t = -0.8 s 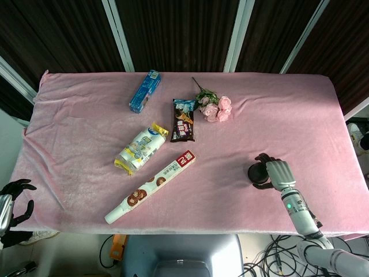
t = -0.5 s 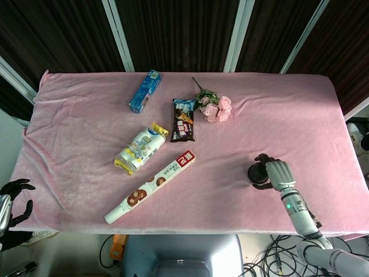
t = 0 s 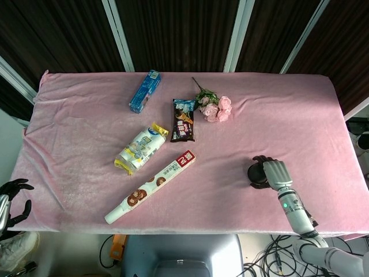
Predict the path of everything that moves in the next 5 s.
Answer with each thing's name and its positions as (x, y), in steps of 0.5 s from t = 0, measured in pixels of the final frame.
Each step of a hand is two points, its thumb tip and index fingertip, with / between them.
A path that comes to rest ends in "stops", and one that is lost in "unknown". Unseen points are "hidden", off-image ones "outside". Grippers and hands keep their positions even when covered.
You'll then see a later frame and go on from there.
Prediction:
black dice cup cover: (258, 173) (260, 171) (262, 158) (267, 161) (267, 159) (265, 159) (260, 168) (262, 175) (262, 175) (263, 175) (265, 171)
black round dice cup base with dice: (257, 173) (258, 171) (256, 158) (263, 160) (259, 159) (256, 158) (257, 167) (260, 174) stops
right robot hand: (250, 184)/(253, 159) (251, 181)/(256, 162) (248, 168)/(254, 148) (255, 171)/(262, 151) (253, 170)/(260, 147) (251, 170)/(257, 147) (250, 179)/(255, 157) (255, 186)/(256, 160) (258, 187)/(257, 153) (262, 185)/(262, 155) (264, 182)/(265, 160)

